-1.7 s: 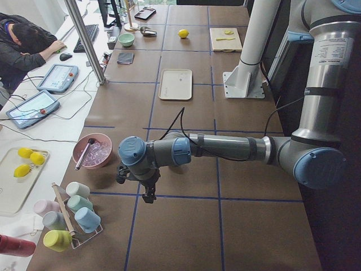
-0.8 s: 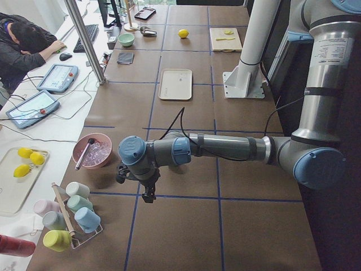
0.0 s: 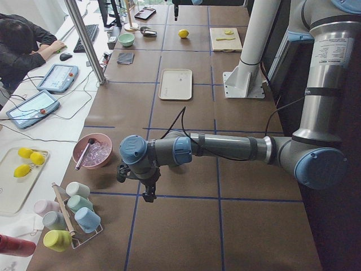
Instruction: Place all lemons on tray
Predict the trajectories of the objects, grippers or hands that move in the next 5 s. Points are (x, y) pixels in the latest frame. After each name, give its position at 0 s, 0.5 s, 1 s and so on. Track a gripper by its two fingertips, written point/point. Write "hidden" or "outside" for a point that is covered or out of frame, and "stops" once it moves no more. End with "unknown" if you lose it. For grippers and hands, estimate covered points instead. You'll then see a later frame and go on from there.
yellow lemon: (183, 34) (183, 34) (183, 34) (183, 32) (181, 28) (179, 26) (177, 31) (178, 38) (180, 48) (181, 57) hidden
dark green lemon: hidden hidden hidden hidden hidden (173, 160) (173, 160) (173, 160) (173, 160) (174, 158) (175, 137)
left gripper: (149, 202)/(151, 196) (149, 202)/(150, 196) (148, 202)/(150, 196) (148, 198)/(150, 192) (148, 191)/(150, 185) (152, 183)/(153, 177) (165, 172)/(166, 167) (173, 167)/(173, 161) (174, 164)/(175, 158) (173, 161)/(174, 156) (174, 140)/(175, 135)
right gripper: (176, 21)/(176, 19) (179, 27)/(179, 24) (182, 33)/(182, 30) (183, 34)/(183, 31) (181, 30)/(181, 26) (179, 28)/(179, 24) (177, 32)/(177, 29) (177, 40)/(177, 37) (179, 50)/(179, 46) (181, 59)/(181, 56) (180, 65)/(180, 61)

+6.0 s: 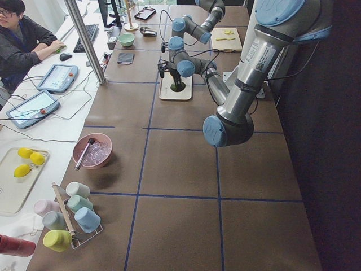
left gripper: (178, 89)/(178, 84) (177, 88)/(177, 84) (177, 88)/(177, 84) (176, 87)/(176, 83) (175, 87)/(175, 83) (171, 100)/(171, 95) (165, 133)/(165, 128) (158, 167)/(159, 161) (155, 188)/(156, 182) (153, 195)/(155, 189) (152, 202)/(154, 196)
right gripper: (176, 74)/(176, 70) (175, 60)/(175, 56) (174, 45)/(174, 42) (173, 34)/(173, 31) (174, 27)/(174, 24) (177, 12)/(177, 10) outside outside outside outside outside

